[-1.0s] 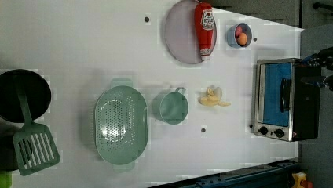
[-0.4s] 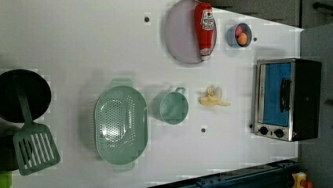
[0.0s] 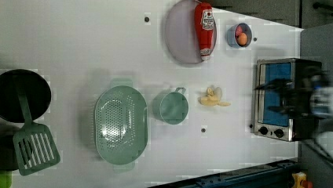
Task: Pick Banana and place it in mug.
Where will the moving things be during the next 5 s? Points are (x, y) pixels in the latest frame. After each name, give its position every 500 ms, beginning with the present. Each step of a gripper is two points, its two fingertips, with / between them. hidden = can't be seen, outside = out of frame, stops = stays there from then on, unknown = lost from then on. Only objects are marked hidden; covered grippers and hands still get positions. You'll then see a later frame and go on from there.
peeled toy banana: (213, 97) (213, 97) (213, 97) (214, 98) (220, 94) (241, 95) (285, 106) (247, 110) (206, 113) (180, 116) (180, 117)
black two-finger gripper: (254, 89)/(267, 109) (227, 96)/(239, 113) (213, 95)/(224, 110) (210, 97)/(218, 107) (215, 94)/(221, 102) (236, 95)/(242, 103) (279, 105)/(288, 116) (242, 109)/(250, 120) (202, 113)/(209, 123) (174, 113)/(183, 125) (170, 107)/(182, 127)

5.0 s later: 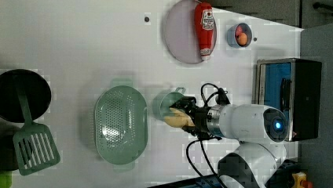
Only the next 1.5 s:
peeled toy banana: (180, 117) (169, 106) stops
black two-finger gripper: (170, 107)/(182, 127) (201, 96)/(214, 121) (239, 90)/(254, 118) outside

